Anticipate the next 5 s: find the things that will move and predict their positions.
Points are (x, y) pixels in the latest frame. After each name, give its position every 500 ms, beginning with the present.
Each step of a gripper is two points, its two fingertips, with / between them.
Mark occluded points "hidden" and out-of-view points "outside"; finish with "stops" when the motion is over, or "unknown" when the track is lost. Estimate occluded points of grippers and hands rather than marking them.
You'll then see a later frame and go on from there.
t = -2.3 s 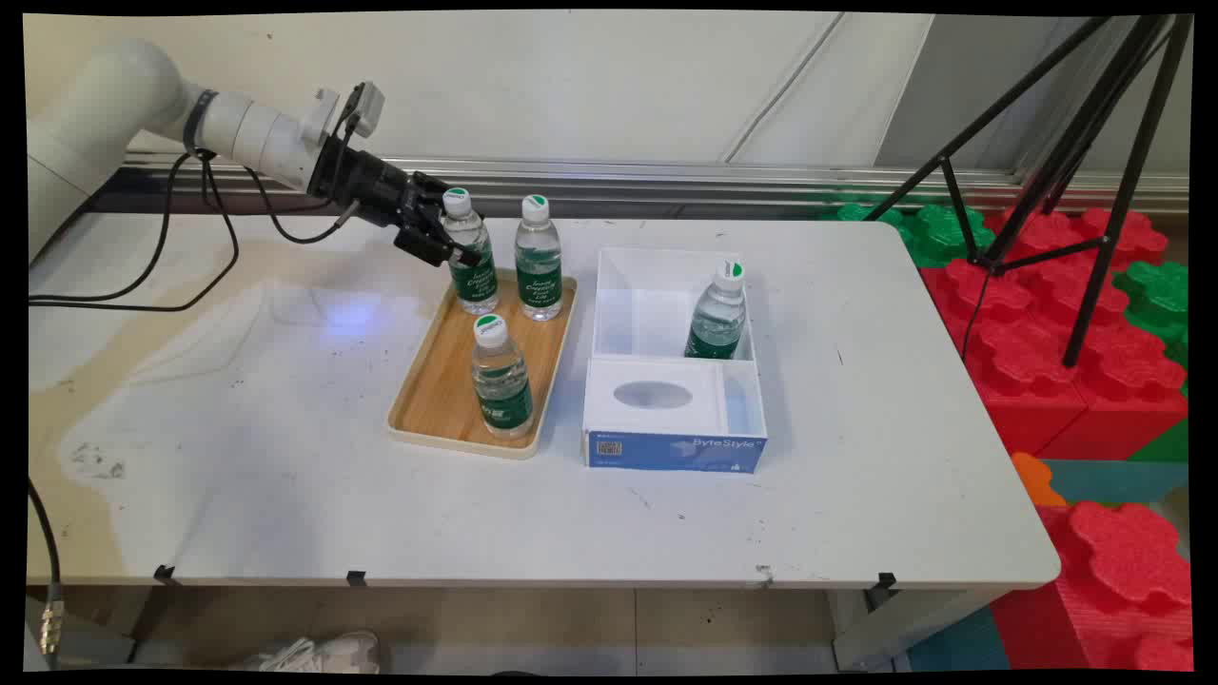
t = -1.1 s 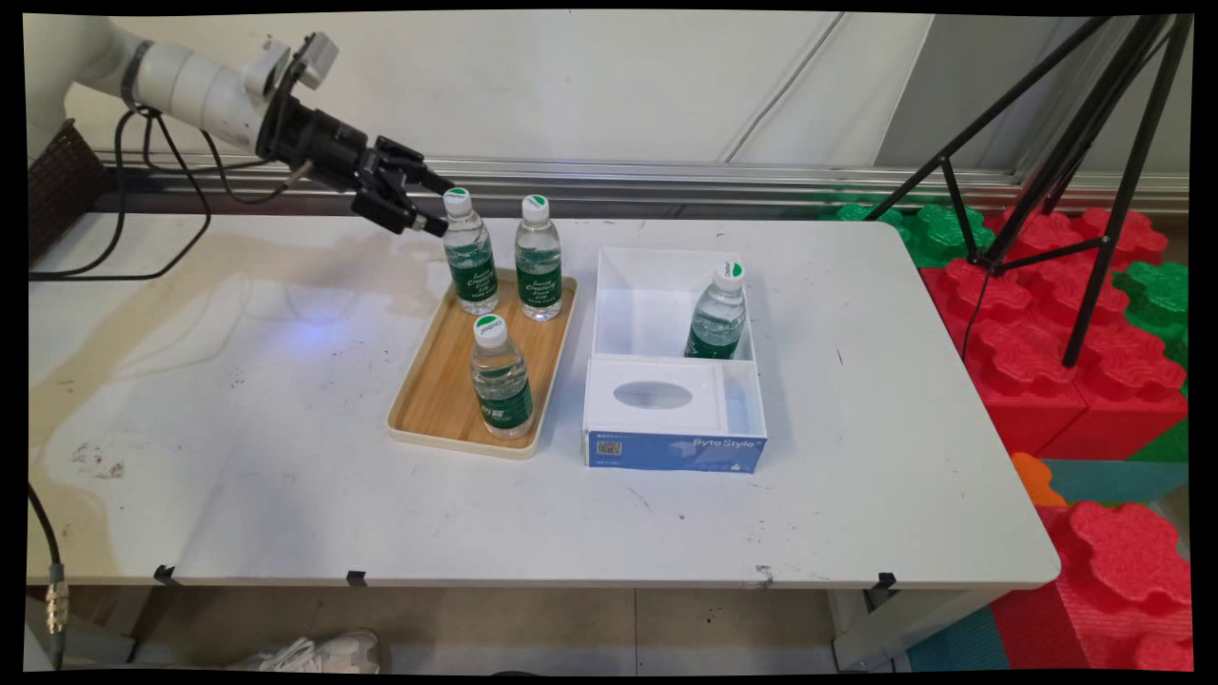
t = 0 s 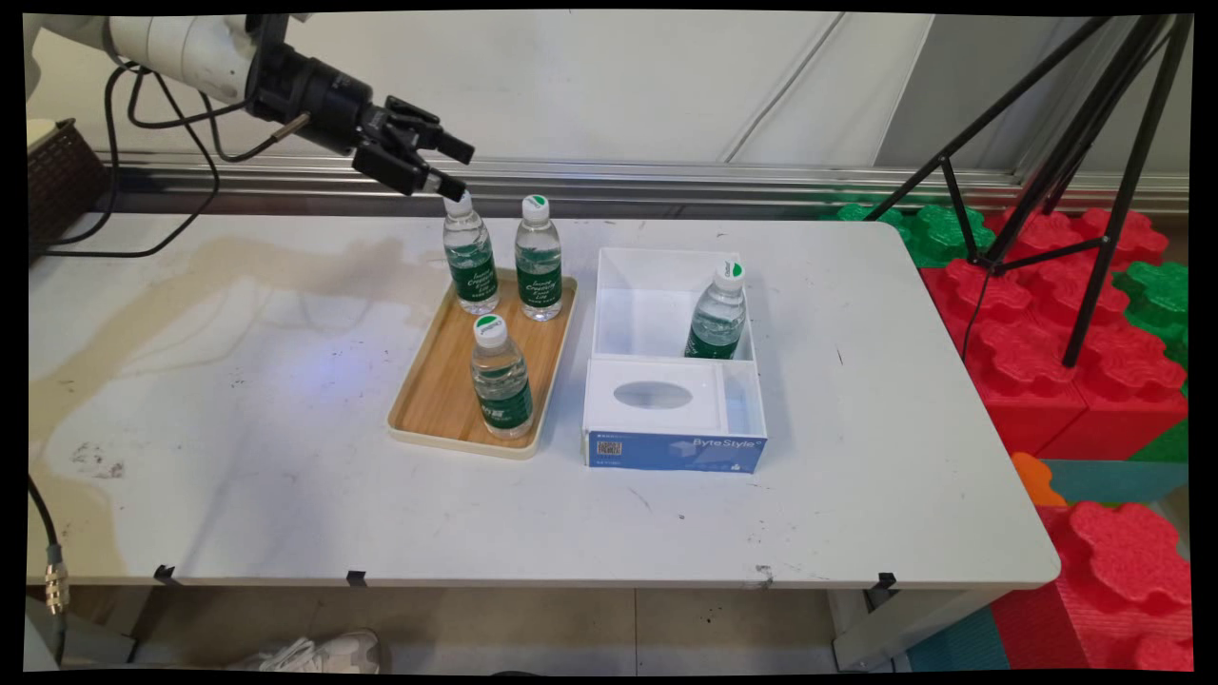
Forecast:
black two-finger gripper: (462, 192)/(472, 154) (510, 191)/(516, 156) (561, 198)/(565, 164) (611, 219)/(611, 183) (661, 245)/(659, 206) (695, 271)/(691, 230) (707, 294)/(703, 251) (713, 313)/(708, 269) (716, 325)/(710, 282) (724, 330)/(717, 285) (732, 335)/(724, 290)

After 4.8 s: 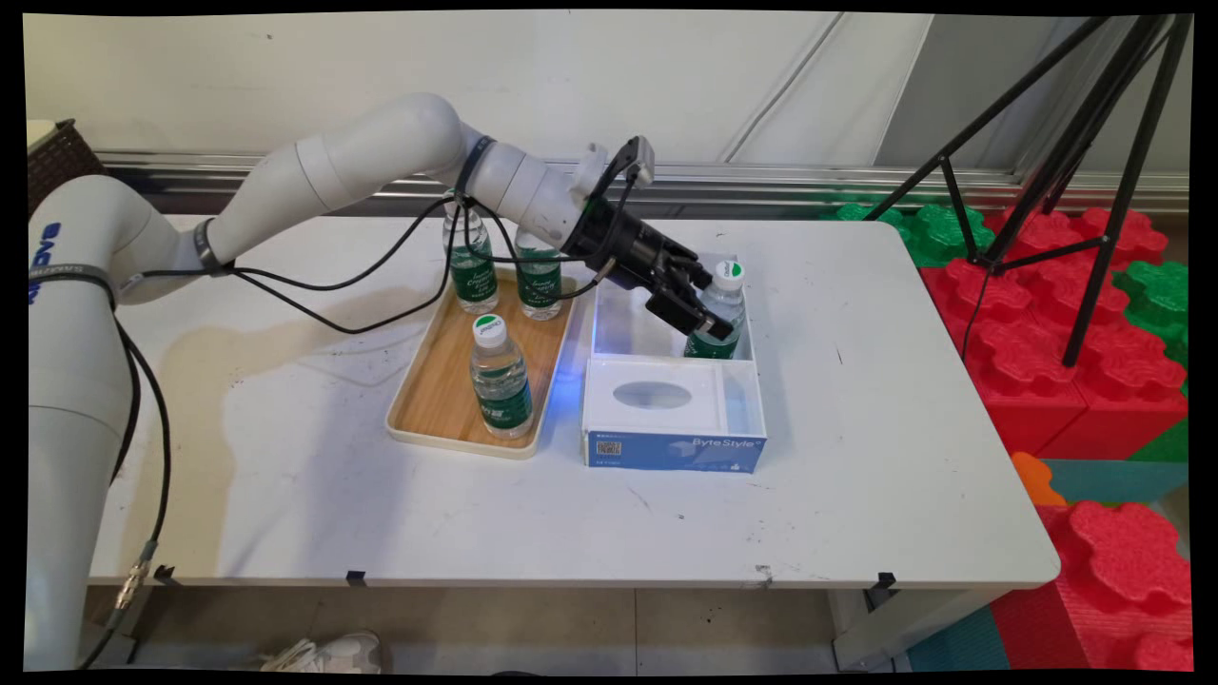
water bottle with green label: (718, 323) (718, 323) (718, 323) (717, 319) (711, 315) (706, 302) (708, 273) (714, 234) (713, 199) (696, 177) (670, 148)
black two-finger gripper: (729, 333)/(721, 287) (735, 338)/(728, 294) (739, 341)/(732, 300) (741, 336)/(735, 305) (733, 332)/(730, 304) (728, 318)/(724, 291) (731, 288)/(728, 262) (738, 247)/(734, 222) (738, 210)/(734, 186) (720, 186)/(717, 163) (694, 158)/(692, 137)

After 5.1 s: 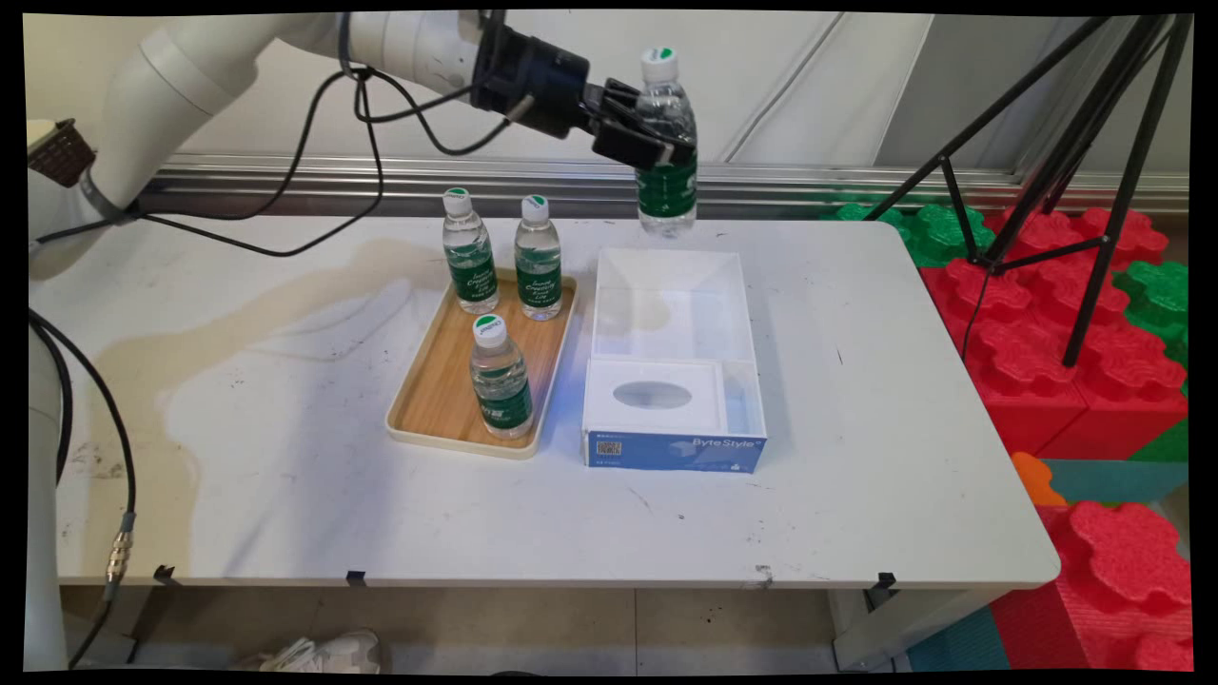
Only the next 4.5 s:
water bottle with green label: (666, 145) (609, 152) (552, 160) (498, 186) (453, 234) (433, 279) (427, 305) (432, 313) stops
black two-finger gripper: (691, 154)/(689, 133) (631, 162)/(631, 140) (572, 169)/(573, 147) (515, 194)/(518, 170) (469, 241)/(473, 214) (449, 289)/(454, 259) (443, 315)/(449, 284) (449, 324)/(454, 294) (453, 335)/(458, 301) (442, 346)/(457, 291)

